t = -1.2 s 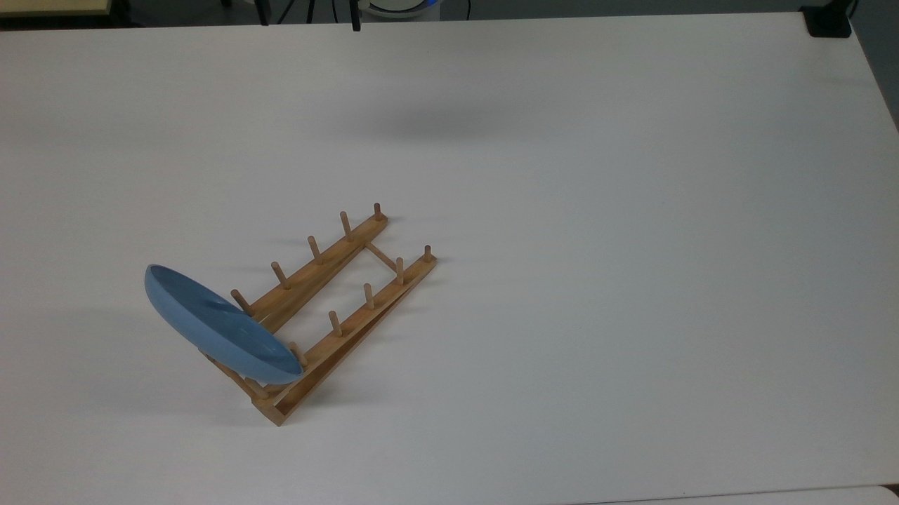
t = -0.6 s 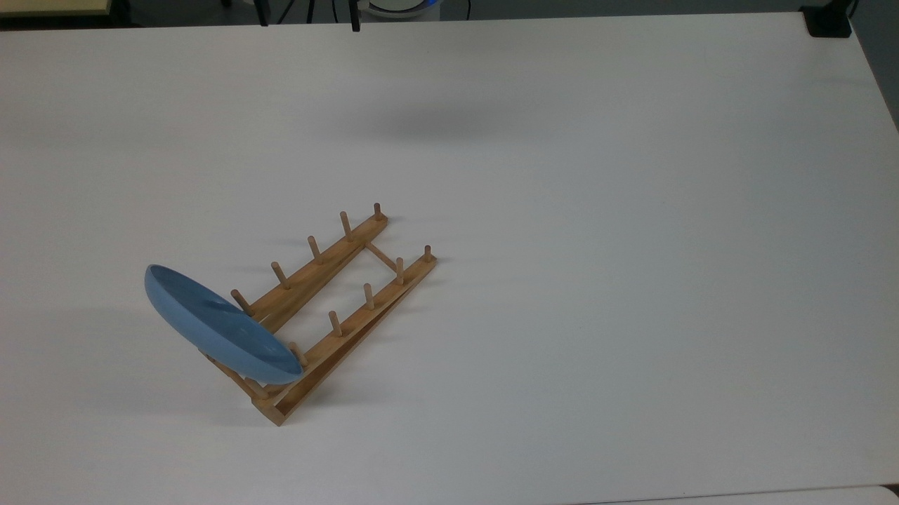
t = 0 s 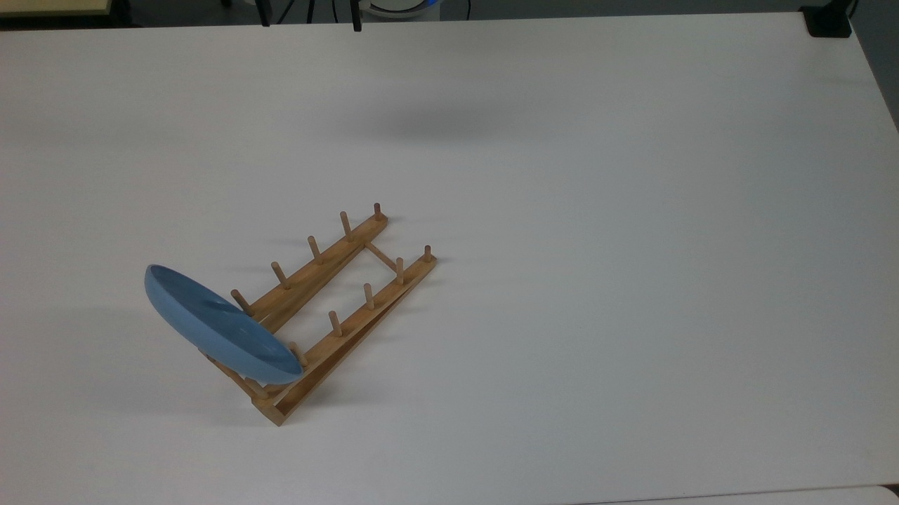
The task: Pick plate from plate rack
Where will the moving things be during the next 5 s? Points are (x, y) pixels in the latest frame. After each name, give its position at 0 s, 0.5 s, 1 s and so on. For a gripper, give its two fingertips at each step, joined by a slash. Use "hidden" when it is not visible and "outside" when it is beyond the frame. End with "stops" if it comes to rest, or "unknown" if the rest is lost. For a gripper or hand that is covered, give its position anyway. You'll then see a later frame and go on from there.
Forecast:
blue plate: (223, 324) (223, 324) (223, 324) (223, 324) (223, 324) (223, 324) (223, 324) (223, 324) (230, 331) (229, 342) (190, 339)
wooden plate rack: (319, 309) (319, 309) (319, 309) (319, 309) (319, 309) (319, 309) (319, 309) (319, 309) (319, 309) (321, 319) (325, 341)
gripper: (272, 23)/(354, 28) (274, 23)/(356, 28) (273, 23)/(355, 28) (251, 19)/(332, 26) (151, 54)/(239, 65) (113, 191)/(194, 208) (120, 254)/(186, 275) (127, 264)/(185, 282) (145, 286)/(183, 298) (155, 294)/(164, 297) (136, 286)/(141, 288)

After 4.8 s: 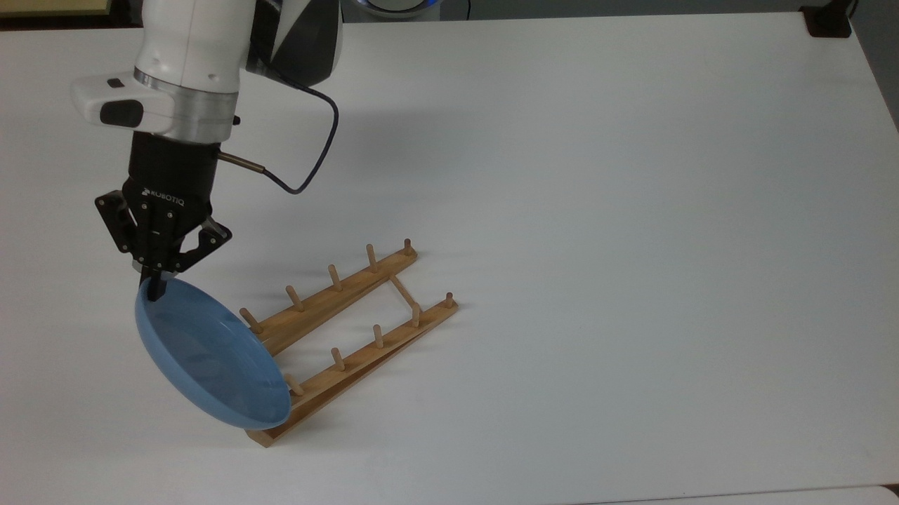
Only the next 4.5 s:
blue plate: (214, 352) (152, 319) (213, 228) (267, 104) (321, 137) (362, 167) (384, 184) stops
gripper: (146, 292)/(151, 294) (95, 254)/(100, 256) (150, 181)/(154, 182) (197, 78)/(201, 78) (258, 135)/(261, 135) (319, 177)/(322, 176) (321, 179)/(330, 178) (298, 175)/(347, 168) (276, 127)/(335, 125) (278, 42)/(341, 48)

